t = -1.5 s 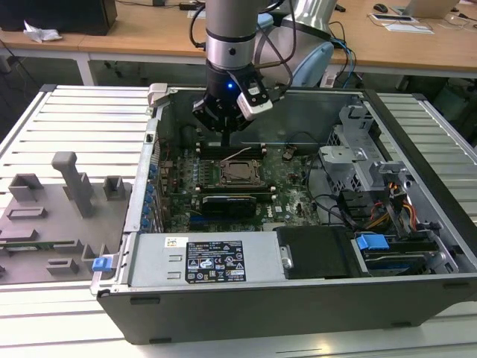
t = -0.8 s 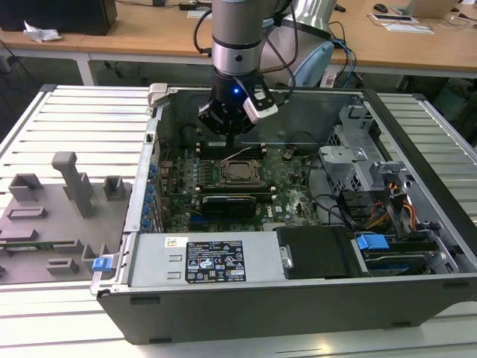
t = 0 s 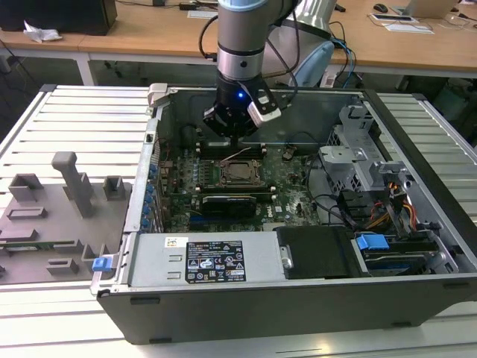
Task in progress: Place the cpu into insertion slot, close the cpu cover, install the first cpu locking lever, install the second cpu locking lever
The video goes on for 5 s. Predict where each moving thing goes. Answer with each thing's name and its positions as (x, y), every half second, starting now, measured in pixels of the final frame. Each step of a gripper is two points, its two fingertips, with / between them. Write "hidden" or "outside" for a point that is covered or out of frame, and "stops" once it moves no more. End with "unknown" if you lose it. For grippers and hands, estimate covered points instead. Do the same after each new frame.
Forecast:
gripper: (232, 149)/(232, 149) (235, 149)/(235, 149) (242, 150)/(241, 150) (243, 151)/(243, 151) (244, 153)/(244, 153) (244, 155)/(244, 155) (245, 156)/(244, 157) stops

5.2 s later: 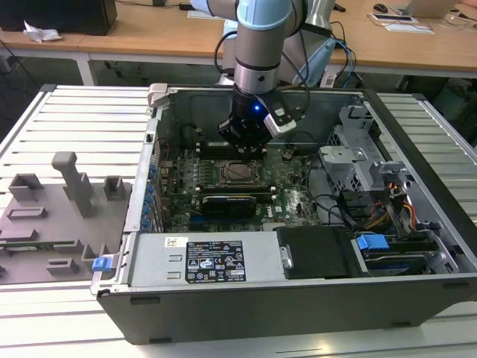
gripper: (245, 160)/(245, 160) (245, 157)/(245, 157) (245, 157)/(245, 157) (246, 157)/(245, 157) (246, 159)/(246, 159) (246, 157)/(246, 157) (247, 151)/(247, 151) (247, 149)/(247, 149) (248, 153)/(248, 153) (249, 157)/(248, 157) (250, 164)/(249, 164)

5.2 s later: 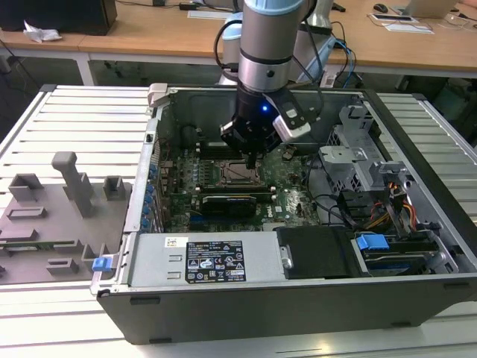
second metal CPU locking lever: (240, 175) (240, 175) (240, 175) (240, 175) (240, 176) (239, 178) (239, 179) (238, 181) (238, 183) stops
gripper: (250, 167)/(250, 167) (250, 167)/(249, 167) (250, 171)/(250, 171) (250, 174)/(250, 174) (246, 177)/(245, 177) (230, 182)/(230, 182) (228, 183)/(228, 183) (223, 182)/(223, 182) (221, 182)/(221, 182) stops

